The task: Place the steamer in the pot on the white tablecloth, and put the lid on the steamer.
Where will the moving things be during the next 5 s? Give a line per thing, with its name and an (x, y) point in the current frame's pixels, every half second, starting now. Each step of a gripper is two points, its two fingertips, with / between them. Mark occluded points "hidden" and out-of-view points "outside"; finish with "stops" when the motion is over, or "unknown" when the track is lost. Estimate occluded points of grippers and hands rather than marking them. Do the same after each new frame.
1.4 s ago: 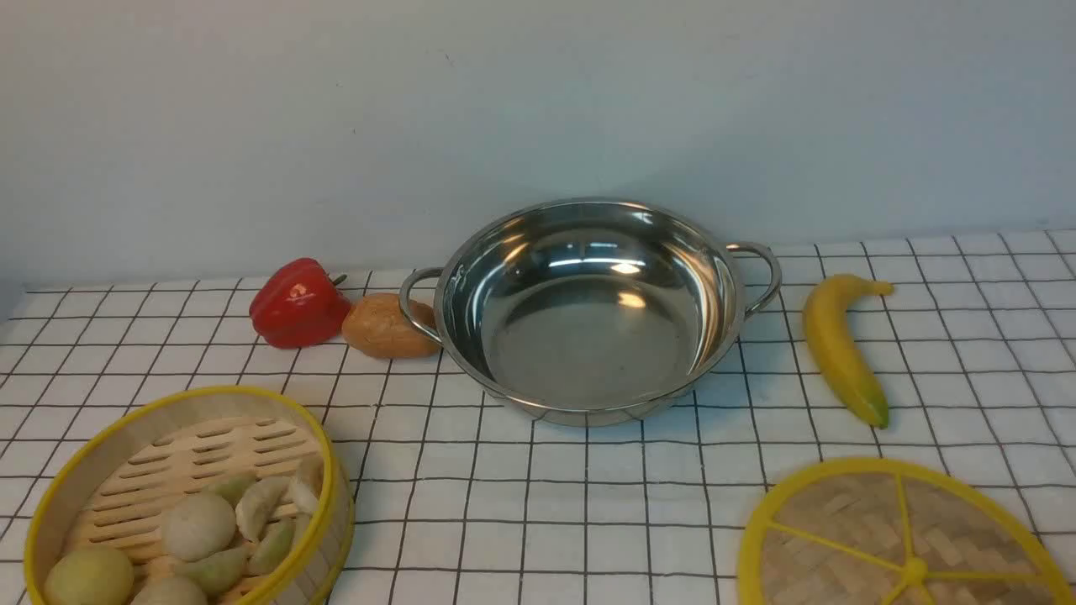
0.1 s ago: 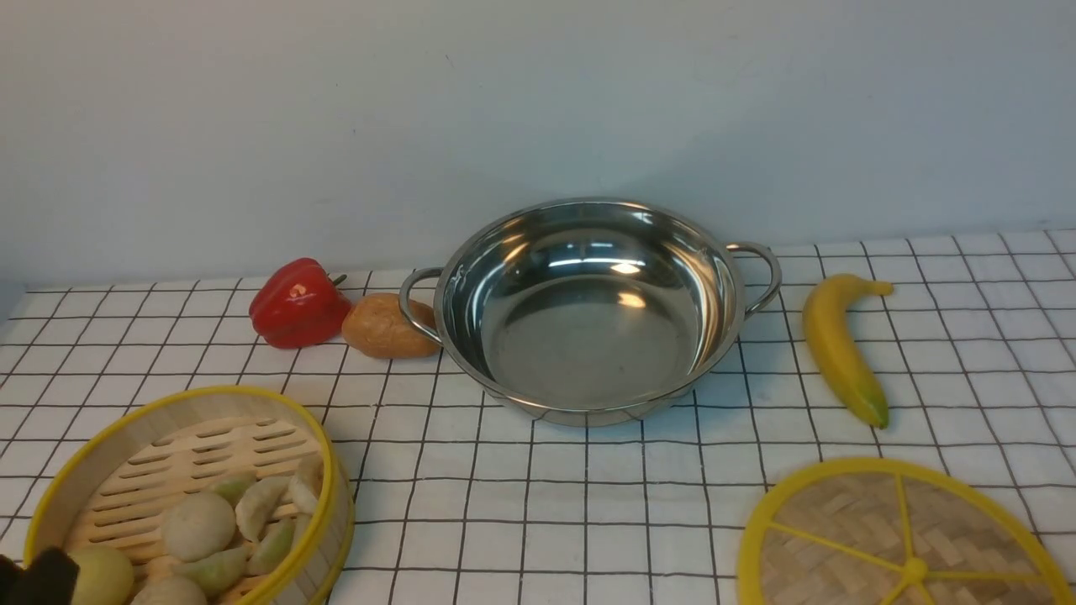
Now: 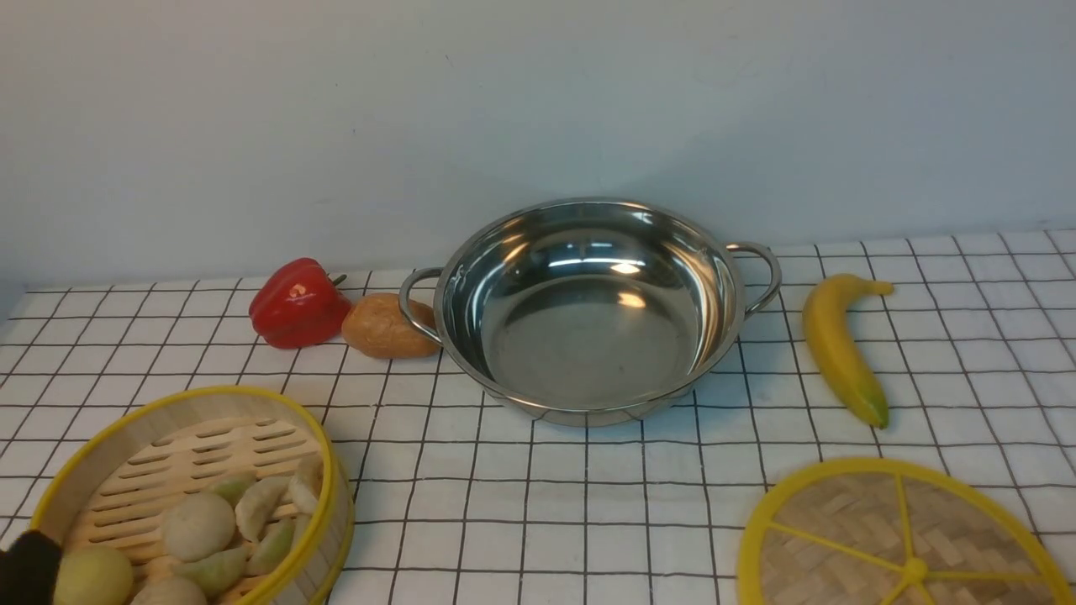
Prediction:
bamboo steamer with dumplings: (188, 514) (188, 514) (188, 514) (188, 514) (188, 514) (188, 514) (188, 514) (188, 514) (188, 514) (195, 509) (305, 332)
robot's left gripper: (2, 558)/(49, 552) outside outside/(40, 450) (32, 366)/(83, 363) (67, 372)/(117, 378) outside/(26, 361) (33, 453)/(65, 462) (63, 452)/(104, 462) (81, 474)/(117, 484) (89, 477)/(95, 478) (136, 316)/(143, 315)
robot's right gripper: outside outside outside outside outside outside outside (1026, 489)/(1062, 476) (1024, 481)/(1061, 468) stops

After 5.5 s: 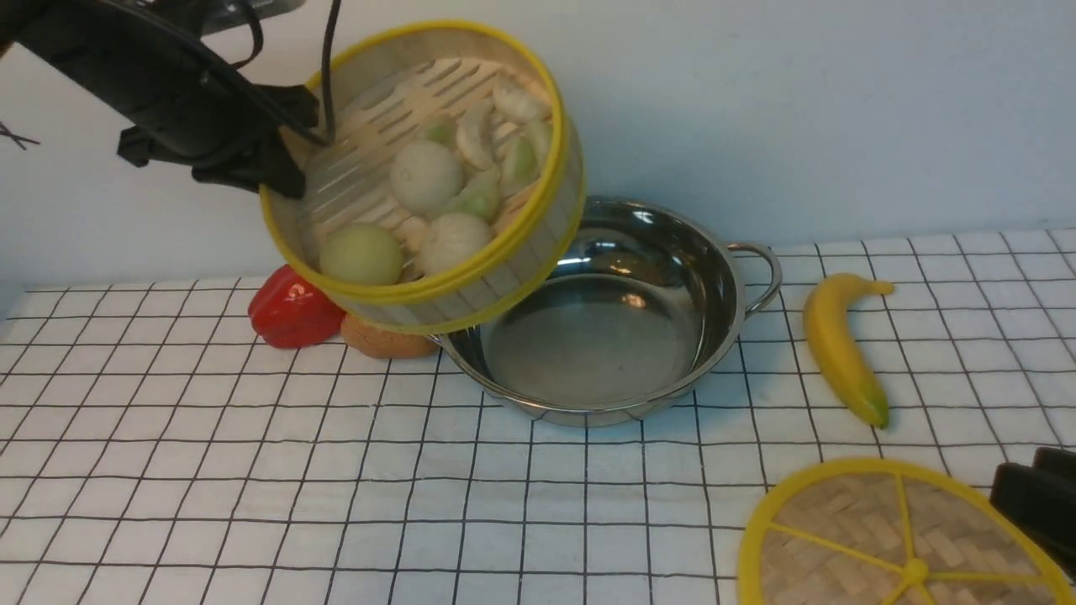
bamboo steamer with dumplings: (424, 176) (555, 209) (567, 265) (578, 292) (588, 311) stops
robot's left gripper: (292, 189)/(299, 188) (462, 192)/(468, 192) (455, 242)/(460, 243) (474, 262)/(479, 264) (473, 261)/(514, 271) (439, 81)/(498, 87) outside outside outside (9, 355)/(23, 355) outside
robot's right gripper: (1016, 485)/(1052, 473) (1016, 486)/(1051, 474) (1015, 487)/(1050, 475) (1015, 486)/(1050, 474) (1015, 486)/(1050, 474) (1022, 467)/(1059, 453) (1059, 410)/outside stops

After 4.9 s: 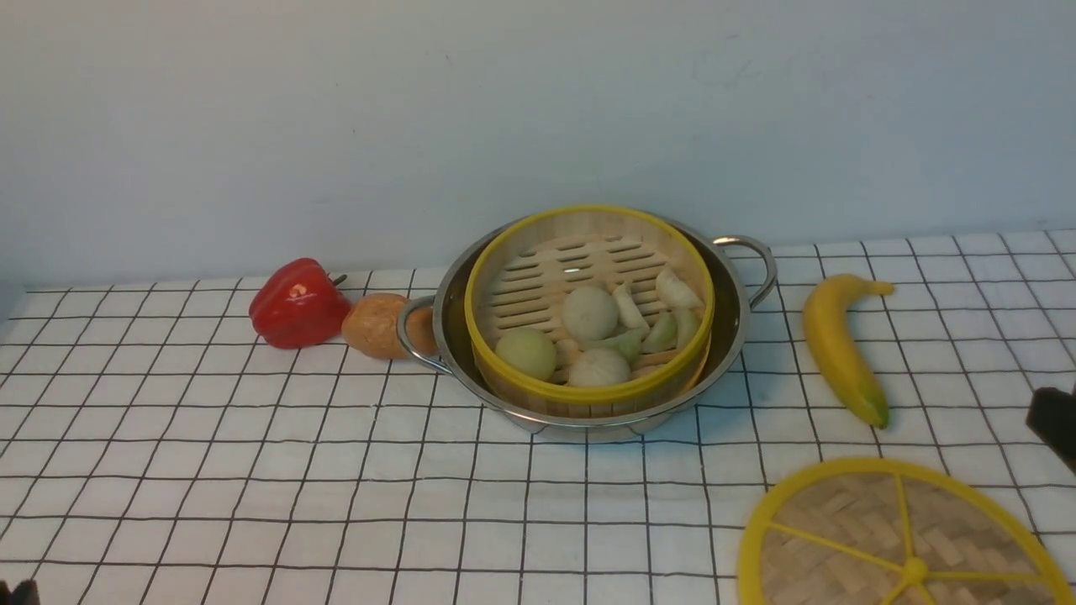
robot's left gripper: (11, 597)/(30, 598) outside outside outside outside outside stops
robot's right gripper: (1060, 401)/outside (1060, 401)/outside (1060, 400)/outside (1060, 399)/outside (1059, 356)/outside (1070, 448)/outside (1012, 545)/(1050, 520) (896, 547)/(954, 505) (895, 559)/(932, 533) (909, 584)/(945, 562) (921, 579)/(940, 568)

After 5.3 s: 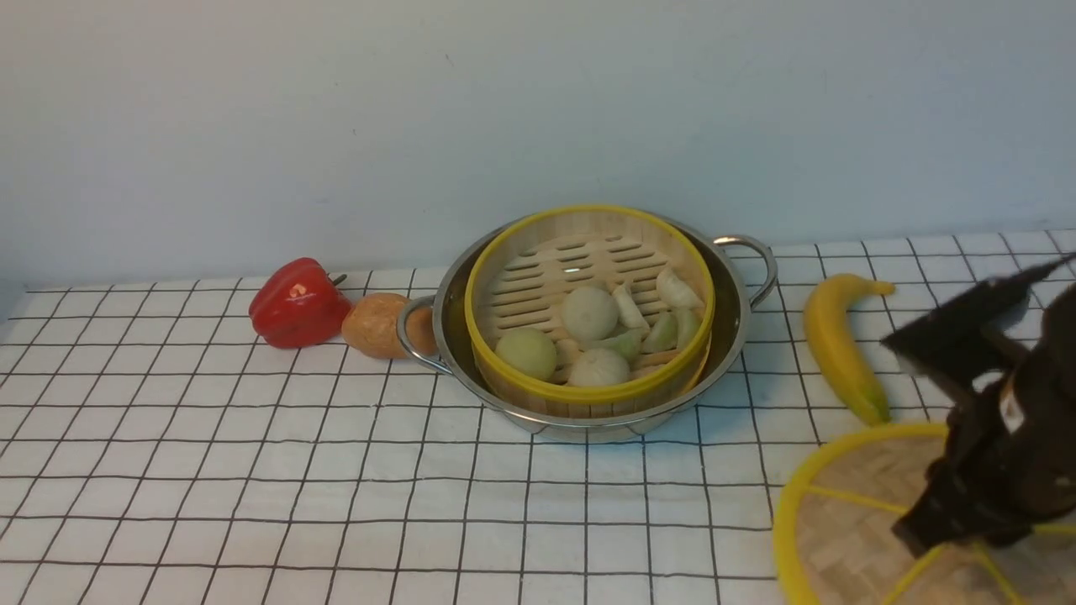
yellow-rimmed woven lid: (953, 555) (787, 368) (622, 272) (597, 284) (589, 298) stops
robot's right gripper: (961, 530)/(981, 517) (801, 314)/(819, 303) (625, 241)/(638, 228) (598, 250)/(610, 237) (582, 263)/(593, 251) (578, 262)/(594, 245) (578, 153)/(626, 113) outside (1001, 95)/(1003, 95) outside outside

